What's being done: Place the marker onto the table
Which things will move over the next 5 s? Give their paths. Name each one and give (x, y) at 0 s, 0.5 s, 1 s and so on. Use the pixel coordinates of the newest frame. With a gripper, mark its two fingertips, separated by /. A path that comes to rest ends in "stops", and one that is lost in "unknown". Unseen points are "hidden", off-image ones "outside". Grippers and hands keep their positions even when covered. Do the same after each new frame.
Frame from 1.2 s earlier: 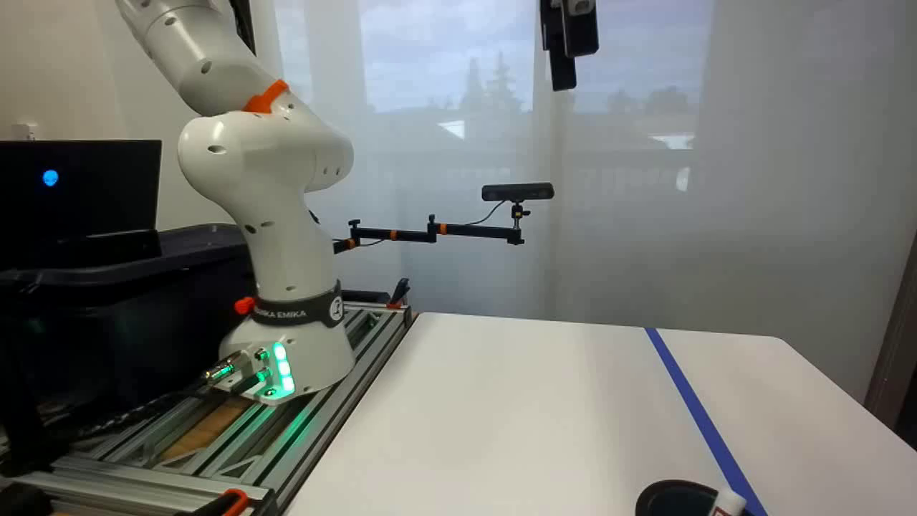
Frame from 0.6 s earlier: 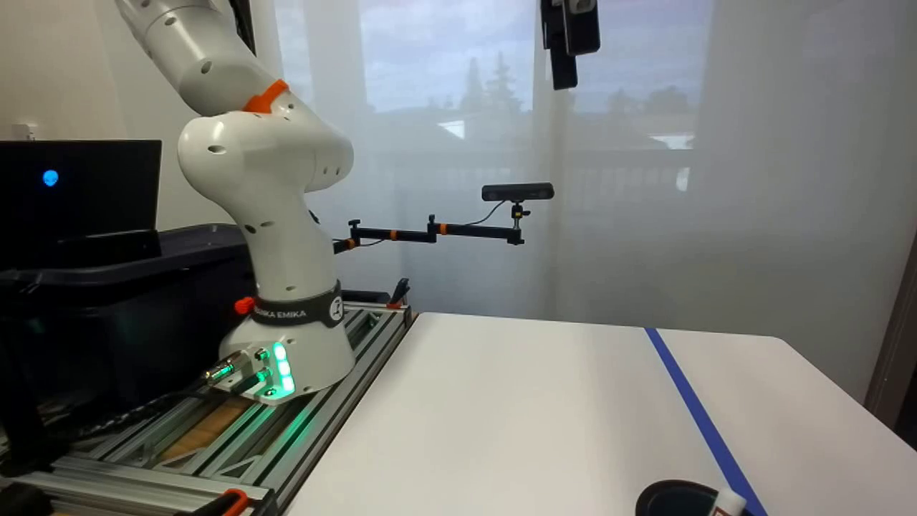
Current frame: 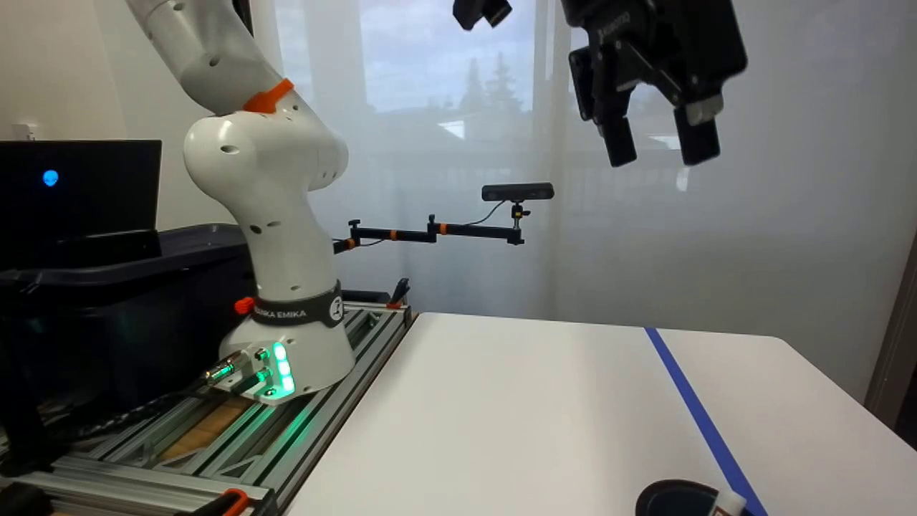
gripper: (701, 161)/(626, 165) (695, 274)/(606, 241) (670, 370)/(585, 310) (709, 462)/(613, 377) (719, 495)/(628, 406) outside/(648, 441) outside/(653, 441) outside/(670, 465) outside/(699, 500) outside/(718, 513) outside

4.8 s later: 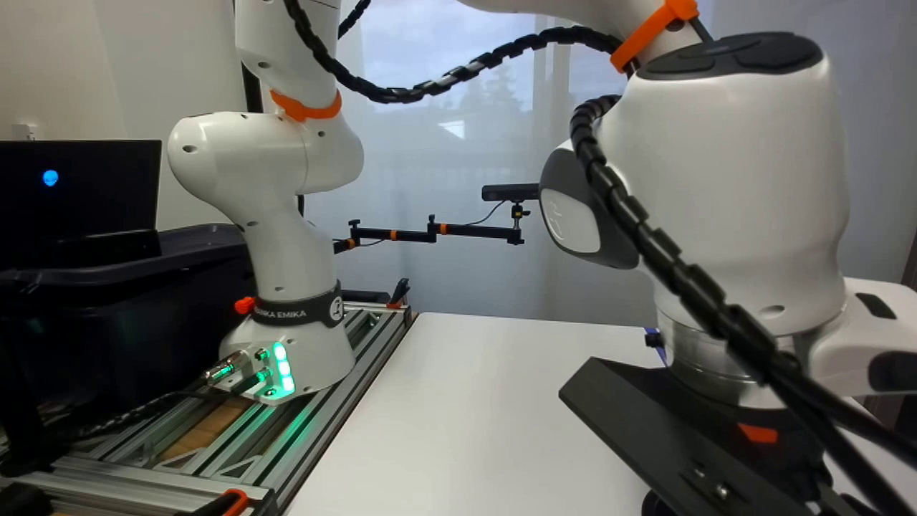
Expo marker: hidden hidden (769, 469) (747, 467) (710, 464) (673, 460) (691, 467) (685, 462) (675, 469) stops
gripper: outside outside (822, 495)/(789, 476) (758, 376)/(733, 366) (702, 373)/(682, 366) (685, 430)/(666, 424) (700, 448)/(682, 443) (686, 437)/(669, 434) (684, 445)/(651, 439) (718, 408)/(642, 385) (745, 378)/(663, 339)

